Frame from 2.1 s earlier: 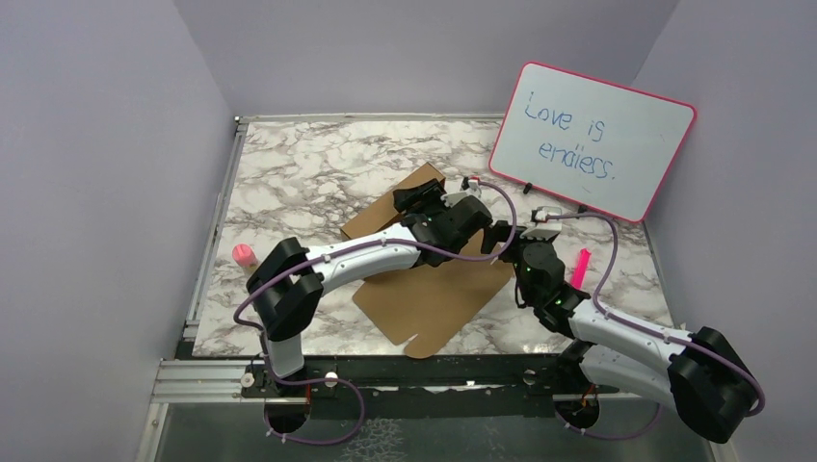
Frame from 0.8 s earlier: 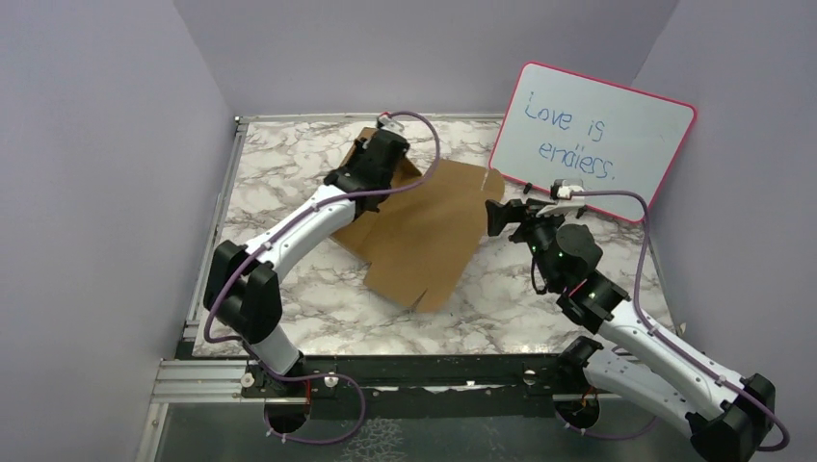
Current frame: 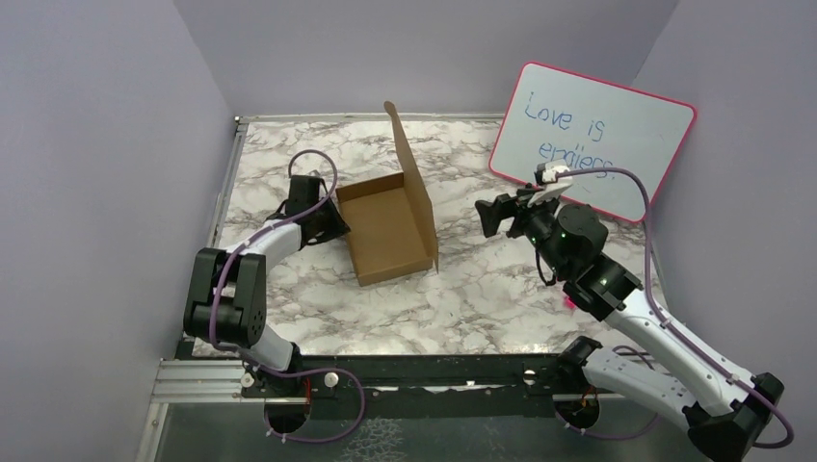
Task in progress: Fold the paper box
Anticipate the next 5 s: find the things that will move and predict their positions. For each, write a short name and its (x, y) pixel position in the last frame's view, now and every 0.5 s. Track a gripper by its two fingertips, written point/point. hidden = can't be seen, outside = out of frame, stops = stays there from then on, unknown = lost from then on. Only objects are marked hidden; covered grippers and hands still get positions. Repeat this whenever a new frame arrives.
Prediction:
brown cardboard box: (393, 211) (414, 211) (419, 211) (421, 211) (423, 208) (423, 206) (416, 206) stops
robot's left gripper: (346, 229)/(349, 228) (365, 231)/(374, 224) (348, 218)/(370, 208) (309, 185)/(347, 186) (293, 189)/(333, 192) (299, 185)/(338, 195) (298, 179)/(336, 190) (315, 136)/(345, 159) (337, 143)/(353, 169) (350, 155)/(355, 165) (352, 163)/(352, 165)
robot's right gripper: (478, 200)/(516, 189) (452, 179)/(487, 158) (436, 173)/(464, 153) (436, 169)/(449, 159) (441, 160)/(441, 159) (430, 158)/(430, 158) (426, 163)/(427, 142) (470, 162)/(481, 132) (484, 173)/(494, 150) (479, 172)/(484, 157) (479, 165)/(480, 159)

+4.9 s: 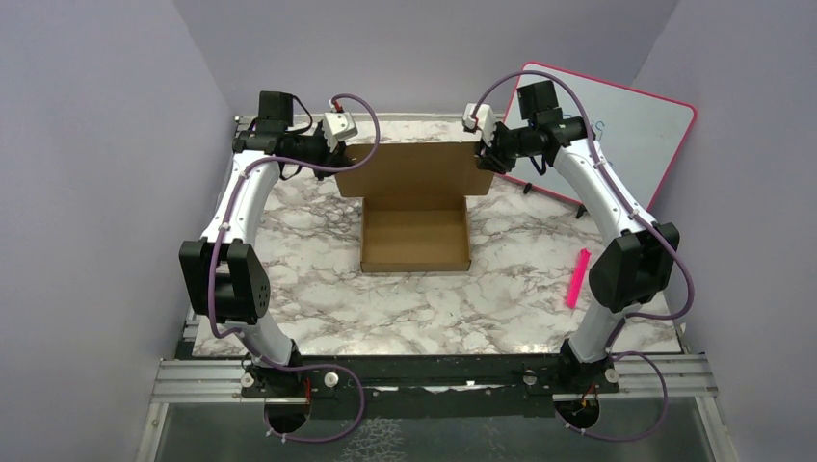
brown cardboard box: (415, 207) (416, 203) (415, 197) (407, 190) (412, 193) (409, 201) (407, 207) stops
robot's left gripper: (352, 162)/(353, 165) (352, 165)/(352, 165) (351, 159)/(351, 159) (350, 154)/(350, 154) (355, 156)/(355, 156) (352, 157)/(356, 157) (320, 153)/(340, 155) (320, 173)/(340, 181) (323, 174)/(339, 183) (336, 174)/(340, 178) (341, 178)/(342, 178)
robot's right gripper: (479, 166)/(481, 158) (478, 163)/(478, 163) (472, 157)/(472, 157) (464, 158)/(464, 158) (466, 156)/(466, 156) (467, 161)/(470, 162) (469, 167)/(488, 163) (476, 176)/(494, 166) (471, 181)/(482, 173) (469, 182)/(475, 178) (468, 180)/(470, 179)

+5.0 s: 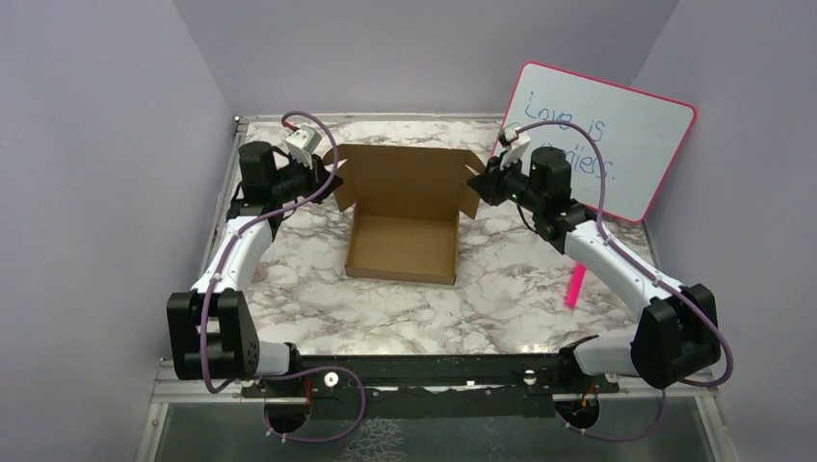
brown cardboard box: (403, 212) (410, 207) (414, 199) (416, 197) (417, 202) (418, 217) (419, 227) stops
robot's left gripper: (341, 177)/(342, 178) (353, 177)/(355, 177) (362, 171)/(364, 171) (365, 169)/(368, 169) (366, 175)/(369, 174) (366, 199)/(370, 198) (357, 222)/(376, 219) (333, 232)/(363, 228) (316, 172)/(356, 169) (338, 180)/(370, 179) (350, 224)/(375, 222)
robot's right gripper: (468, 180)/(470, 180) (468, 174)/(470, 173) (467, 162)/(471, 162) (469, 161)/(472, 162) (468, 167)/(471, 168) (469, 190)/(475, 191) (465, 213)/(481, 214) (475, 221)/(505, 219) (474, 169)/(516, 164) (463, 181)/(501, 174) (467, 224)/(499, 218)

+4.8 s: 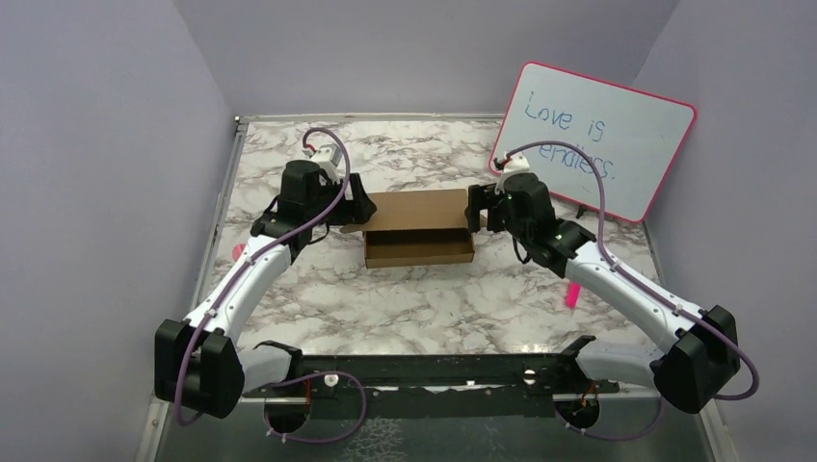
robot's left gripper: (348, 207)/(375, 206) (351, 239)/(375, 236) (352, 249)/(375, 244) (352, 255)/(373, 250) (348, 253)/(371, 245) (359, 243)/(373, 238) (367, 229)/(379, 224) (353, 203)/(376, 192) (313, 208)/(344, 199) (289, 216)/(326, 209) (292, 218)/(329, 212)
robot's right gripper: (468, 210)/(502, 203) (465, 233)/(495, 228) (463, 240)/(491, 235) (462, 246)/(488, 244) (464, 241)/(489, 240) (463, 240)/(481, 238) (455, 242)/(471, 238) (453, 239)/(474, 231) (425, 253)/(447, 231) (403, 283)/(412, 251) (410, 265)/(413, 245)

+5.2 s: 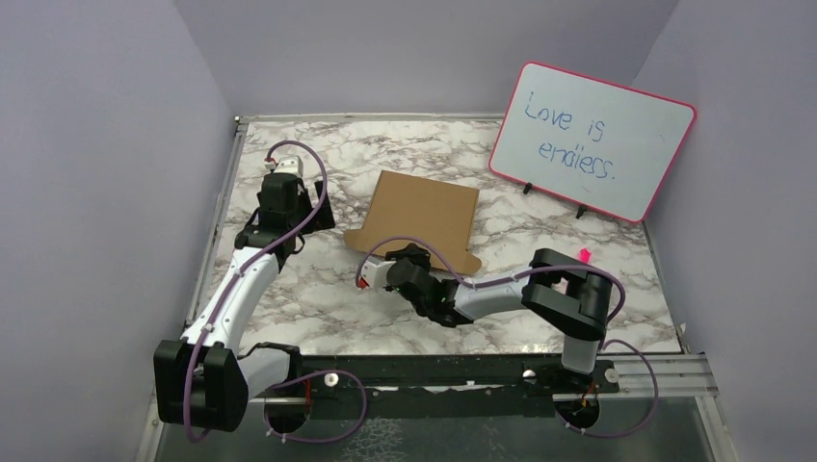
brown cardboard box: (419, 223) (423, 221) (400, 231) (402, 256) (402, 248) stops
robot's left gripper: (292, 218)/(329, 212) (292, 215)/(329, 209) (273, 167)/(315, 162) (269, 169)/(313, 168) (286, 187)/(327, 188) (289, 191)/(329, 195) (295, 199)/(334, 208) (305, 198)/(340, 211) (316, 203)/(342, 214) (325, 210)/(338, 216) (331, 214)/(335, 216)
robot's right gripper: (407, 255)/(410, 244) (413, 241)/(413, 241) (400, 233)/(400, 233) (404, 237)/(404, 237) (399, 215)/(399, 215) (395, 214)/(396, 206) (404, 218)/(410, 197) (442, 230)/(457, 209) (458, 232)/(470, 220) (471, 230)/(473, 228) (471, 225)/(472, 224)

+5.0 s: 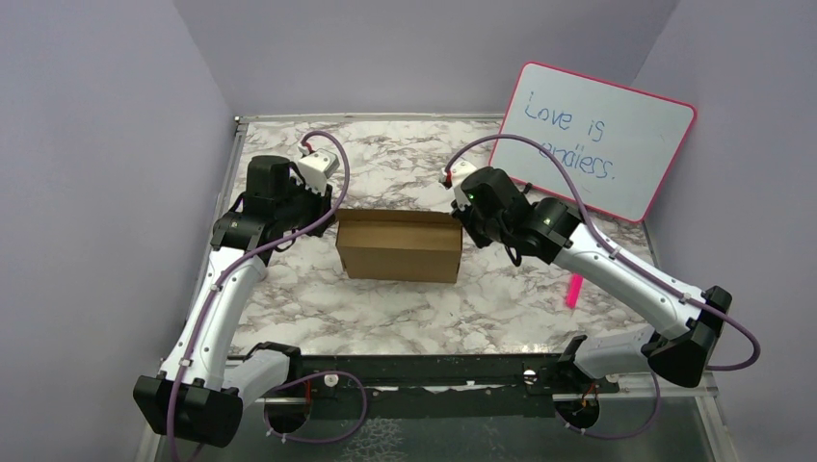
robot's left gripper: (331, 214)/(335, 216) (335, 213)/(339, 214) (335, 213)/(339, 213) (335, 211)/(339, 211) (336, 211)/(341, 210) (338, 211)/(342, 210) (339, 210)/(343, 209) (339, 210)/(345, 208) (344, 205)/(351, 201) (345, 201)/(352, 196) (346, 198)/(354, 191)

